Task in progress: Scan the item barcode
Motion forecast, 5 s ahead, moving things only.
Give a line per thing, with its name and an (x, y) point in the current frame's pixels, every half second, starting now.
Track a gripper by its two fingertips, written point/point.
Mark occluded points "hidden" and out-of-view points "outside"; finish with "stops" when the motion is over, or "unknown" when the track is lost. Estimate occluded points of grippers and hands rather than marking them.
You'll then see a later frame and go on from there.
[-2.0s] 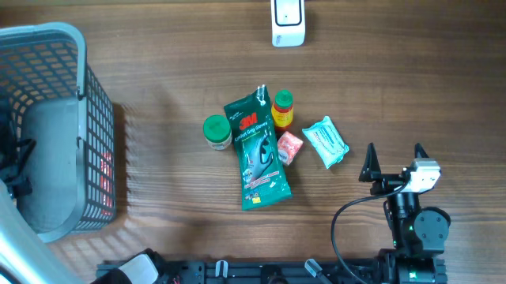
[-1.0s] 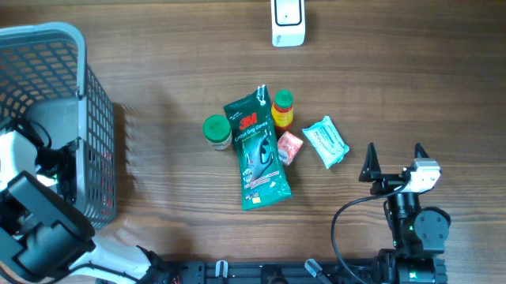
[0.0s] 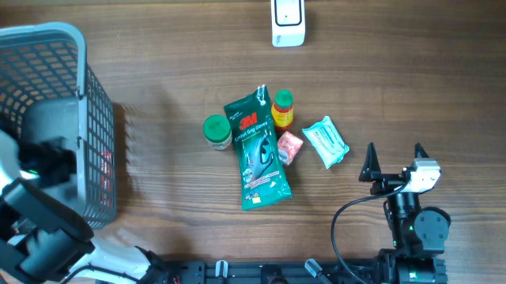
red stick sachet: (106, 181) (106, 181) (102, 179) (83, 168) (81, 170) (81, 169) (81, 165) (34, 124) (133, 128) (259, 146) (299, 155)
robot's left gripper: (82, 170)/(82, 170) (48, 161)/(49, 116) (108, 191)/(93, 162) (89, 177)/(76, 152) (83, 178)/(81, 149) (84, 186)/(75, 155) (79, 175)/(79, 175) (12, 132)/(12, 131) (133, 124)/(133, 124) (268, 126)/(268, 126) (303, 148)/(303, 148)

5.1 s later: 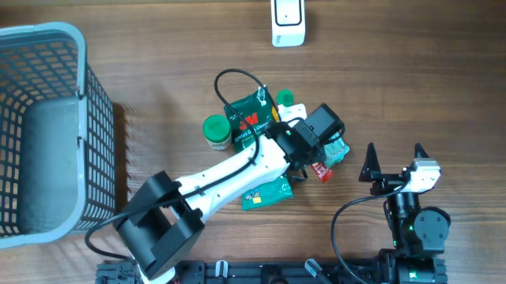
red stick sachet: (308, 157) (311, 163) (313, 165) stops
robot's left gripper: (306, 151)/(306, 151) (286, 157)/(323, 147) (247, 92)/(289, 81) (119, 7)/outside (47, 39)/(103, 19) outside outside/(14, 196) outside/(29, 248) outside/(26, 239) outside/(33, 232) outside/(33, 232)
robot's right gripper: (372, 144)/(415, 145) (372, 144)/(415, 145) (372, 144)/(415, 145) (373, 144)/(415, 145) (350, 154)/(347, 161) (339, 164)/(341, 175) (357, 138)/(381, 167) (257, 121)/(288, 142) (220, 100)/(253, 129) (210, 102)/(237, 131) (202, 123)/(228, 148)

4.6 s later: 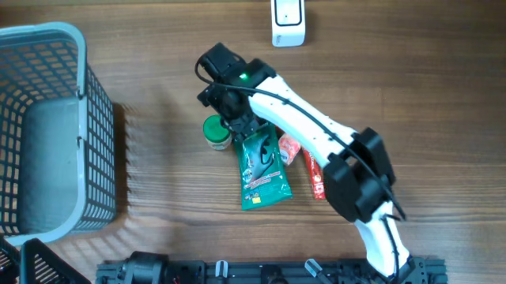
white jar with green lid: (217, 133) (219, 137) (222, 139) (246, 154) (259, 170) (257, 176) (274, 175) (322, 133) (360, 78) (325, 75) (326, 73)
robot's left gripper: outside/(33, 232) outside/(33, 232) outside/(31, 234) (17, 200)/(64, 208) (117, 160)/(154, 150) (149, 156)/(191, 164) (154, 168)/(195, 175) (155, 173)/(196, 179) stops
robot's right gripper: (208, 106)/(234, 134) (206, 128)/(228, 149) (204, 141)/(227, 153) (229, 147)/(260, 159) (236, 170)/(267, 176) (236, 173)/(266, 176) (250, 177)/(277, 188) (302, 148)/(325, 163) (357, 47)/(382, 59) (342, 52)/(372, 57) (310, 69)/(340, 88)

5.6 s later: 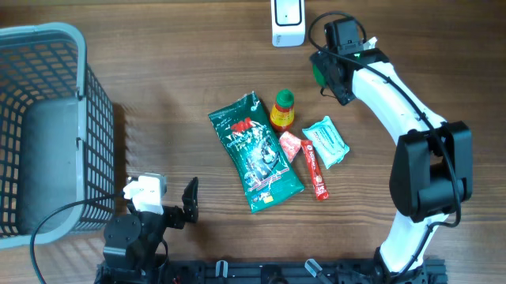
white jar with green lid: (327, 70) hidden (346, 86) (341, 106) (340, 106) (338, 106) (338, 100) (340, 75) (309, 32) (291, 16) (345, 18)
robot's right gripper: (323, 58)/(343, 88) (320, 57)/(331, 83) (326, 76)/(344, 92) (331, 112)/(341, 130) (330, 101)/(339, 121) (330, 91)/(333, 121) (330, 87)/(332, 117) (332, 68)/(336, 93) (300, 23)/(304, 33) (277, 11)/(285, 22) (295, 20)/(305, 32)

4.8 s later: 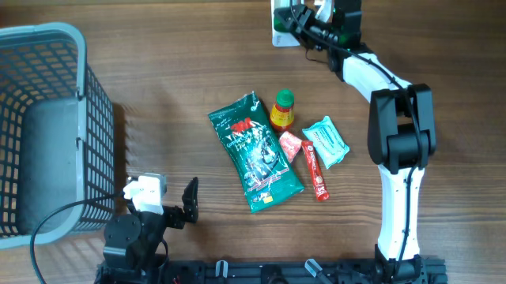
white jar with green lid: (285, 13) (463, 28) hidden hidden hidden hidden hidden hidden hidden hidden hidden
red sauce bottle with yellow label and green cap: (282, 111) (282, 111) (282, 111) (282, 111) (282, 111) (282, 111) (281, 111) (277, 108) (275, 107) (286, 109) (316, 105)
robot's right gripper: (277, 14)/(286, 25) (462, 10)/(474, 33) outside outside (347, 51)/(355, 95) (276, 66)/(287, 106) (279, 84)/(291, 118) (272, 88)/(285, 111) (266, 84)/(277, 108) (279, 101)/(288, 115) (315, 94)/(333, 98)

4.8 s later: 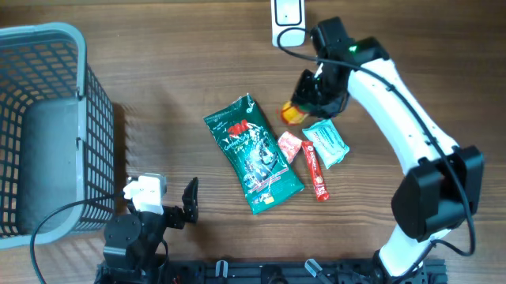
red sauce bottle with yellow label and green cap: (296, 110) (346, 97) (372, 92) (360, 100) (358, 100) (358, 99) (357, 98) (356, 96) (355, 95) (344, 111) (319, 132)
robot's right gripper: (295, 103)/(310, 111) (339, 99)/(358, 98) (363, 90)/(382, 91) (349, 92)/(376, 90) (366, 27)/(399, 59) (392, 78)/(403, 117) (366, 79)/(362, 115) (344, 74)/(343, 109) (345, 83)/(347, 99) (336, 95)/(337, 111) (294, 124)/(297, 134)

